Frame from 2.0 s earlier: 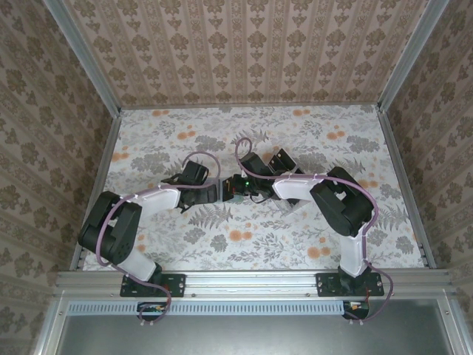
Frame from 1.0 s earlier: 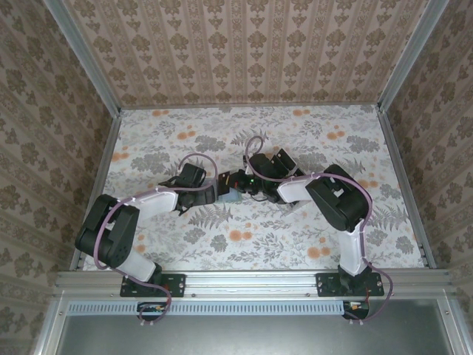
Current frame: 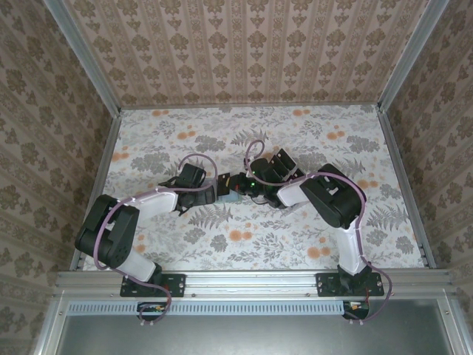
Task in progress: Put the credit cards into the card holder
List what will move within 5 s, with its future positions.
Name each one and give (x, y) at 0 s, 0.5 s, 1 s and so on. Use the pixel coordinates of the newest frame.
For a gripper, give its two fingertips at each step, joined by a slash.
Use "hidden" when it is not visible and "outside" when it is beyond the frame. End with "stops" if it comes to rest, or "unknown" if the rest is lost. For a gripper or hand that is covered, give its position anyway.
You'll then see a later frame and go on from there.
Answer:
black credit card: (224, 184) (223, 186) (222, 187) (219, 188) (216, 188) (215, 188) (215, 189) (215, 189) (212, 189) (207, 190) (202, 191)
robot's left gripper: (183, 198)/(208, 195) (183, 198)/(207, 195) (183, 198)/(207, 195) (179, 196)/(203, 192) (177, 196)/(201, 191) (175, 197)/(199, 191) (169, 198)/(193, 190) (165, 202)/(189, 195) stops
robot's right gripper: (227, 183)/(228, 183) (226, 185)/(226, 185) (227, 188)/(227, 188) (225, 188)/(225, 188) (220, 187)/(220, 187) (215, 185)/(223, 188) (224, 183)/(226, 183) (226, 185)/(226, 185) (221, 186)/(221, 186) (215, 186)/(215, 186) (209, 187)/(210, 187)

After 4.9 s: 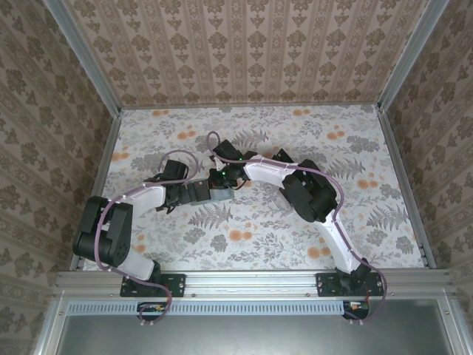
green card holder: (212, 190) (212, 191) (217, 190) (218, 190) (218, 190) (217, 190) (217, 190) (216, 190) (215, 189) (218, 189) (222, 190)
robot's left gripper: (165, 202)/(189, 195) (165, 202)/(189, 195) (165, 202)/(190, 195) (164, 193)/(188, 185) (165, 194)/(189, 186) (170, 190)/(194, 182) (186, 185)/(207, 177) (193, 185)/(214, 178) (195, 185)/(216, 178) (215, 176)/(234, 171) (224, 185)/(245, 180)
robot's right gripper: (210, 187)/(210, 187) (210, 189)/(214, 189) (222, 188)/(225, 188) (219, 186)/(220, 186) (215, 189)/(215, 189) (210, 187)/(213, 187) (231, 178)/(243, 179) (241, 183)/(246, 184) (240, 185)/(241, 185) (240, 186)/(241, 186) (247, 174)/(255, 175)

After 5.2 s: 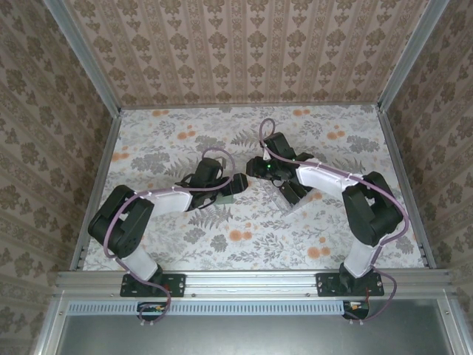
robot's left gripper: (224, 187)/(244, 182) (222, 181)/(242, 176) (198, 177)/(220, 171) (184, 195)/(209, 192) (191, 195)/(214, 193) (194, 197)/(217, 194) (194, 198)/(217, 197) stops
robot's right gripper: (248, 170)/(256, 172) (249, 170)/(256, 172) (231, 175)/(233, 175) (224, 180)/(225, 180) (226, 183)/(226, 183) (228, 184)/(229, 184) (229, 183)/(229, 183) (230, 170)/(235, 170) (237, 179)/(243, 178) (239, 182)/(244, 182) (242, 185)/(243, 185)

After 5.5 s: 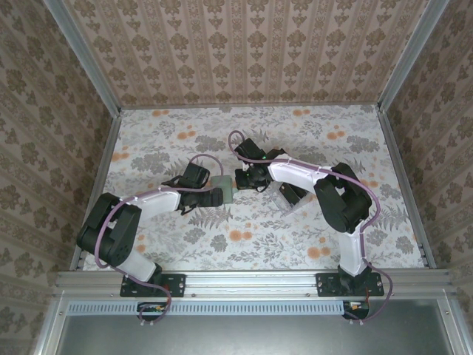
robot's right gripper: (241, 185)/(243, 185) (240, 185)/(243, 185) (240, 183)/(242, 183) (238, 183)/(239, 183) (237, 183)/(237, 183) (230, 182)/(230, 182) (225, 186)/(225, 186) stops

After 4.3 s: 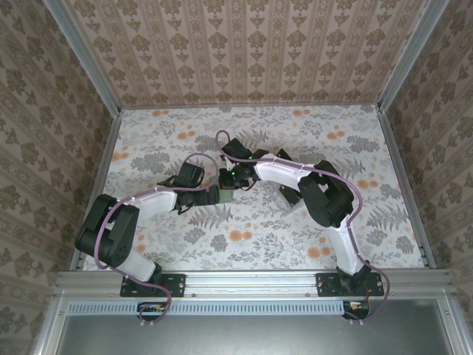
robot's left gripper: (190, 198)/(213, 196) (190, 198)/(213, 196) (190, 198)/(213, 196) (190, 198)/(213, 196) (190, 198)/(213, 196) (190, 198)/(213, 196) (178, 197)/(201, 190) (172, 197)/(195, 187) (171, 198)/(193, 187) (164, 192)/(187, 181) (146, 170)/(171, 160)
robot's right gripper: (222, 187)/(222, 187) (222, 185)/(223, 185) (223, 186)/(224, 186) (223, 187)/(224, 187) (222, 186)/(223, 186) (220, 186)/(221, 186) (221, 186)/(222, 186) (222, 187)/(223, 187) (220, 188)/(224, 187) (205, 175)/(216, 174) (256, 136)/(275, 139)

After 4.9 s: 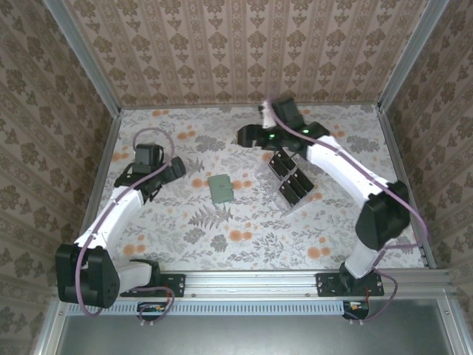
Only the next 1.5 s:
robot's left gripper: (153, 177)/(177, 166) (125, 158)/(154, 152) (135, 178)/(161, 176) (137, 170)/(163, 168)
robot's right gripper: (239, 139)/(256, 141) (304, 140)/(330, 147) (323, 159)/(350, 164) (329, 160)/(355, 165)

